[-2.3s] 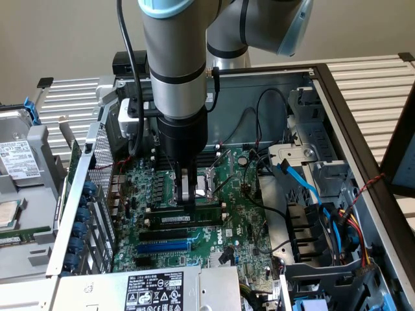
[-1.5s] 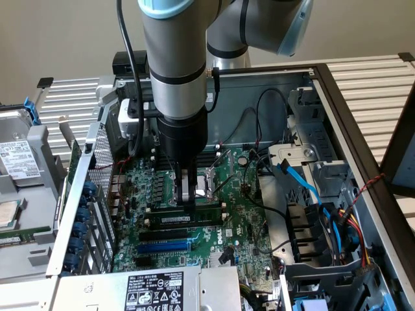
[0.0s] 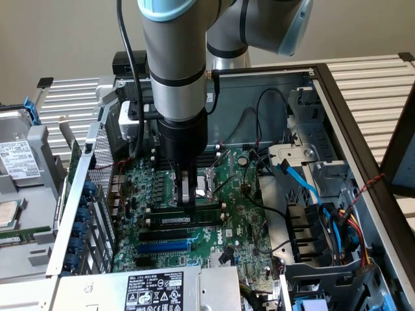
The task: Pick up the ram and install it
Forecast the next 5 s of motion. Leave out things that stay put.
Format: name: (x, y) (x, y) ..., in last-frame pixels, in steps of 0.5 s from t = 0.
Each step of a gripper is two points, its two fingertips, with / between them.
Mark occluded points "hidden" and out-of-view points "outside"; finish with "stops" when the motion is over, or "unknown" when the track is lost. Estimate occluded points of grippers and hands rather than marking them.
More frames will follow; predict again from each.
black robot gripper: (190, 214)/(190, 211) (190, 214)/(190, 212) (190, 214)/(190, 212) (190, 214)/(190, 212) (190, 211)/(190, 208) (189, 209)/(189, 206) (189, 205)/(189, 202) (189, 197)/(189, 194) stops

